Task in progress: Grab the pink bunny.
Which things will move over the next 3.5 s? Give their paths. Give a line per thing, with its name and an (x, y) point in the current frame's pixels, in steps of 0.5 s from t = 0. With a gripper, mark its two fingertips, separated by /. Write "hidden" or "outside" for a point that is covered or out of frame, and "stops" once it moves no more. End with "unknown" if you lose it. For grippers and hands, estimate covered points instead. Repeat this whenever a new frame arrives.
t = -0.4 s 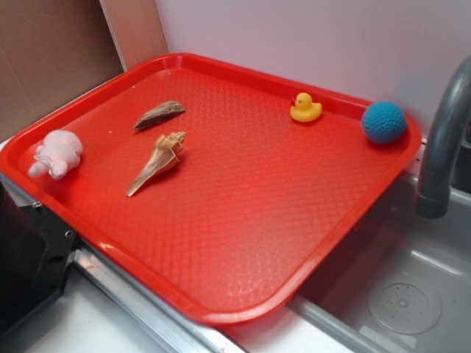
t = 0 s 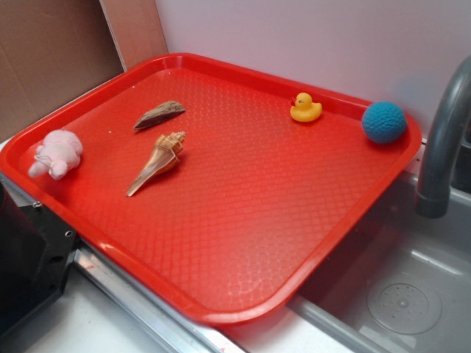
pink plush bunny: (57, 154) (57, 154) (57, 154) (56, 154) (51, 158) (57, 142) (90, 42) (92, 4)
robot's right gripper: outside outside/(23, 64) (34, 133)/(79, 131) (48, 141)/(92, 141) (46, 167)/(89, 167) (62, 169)/(93, 171) (108, 58)/(131, 65) (113, 11)/(134, 18)

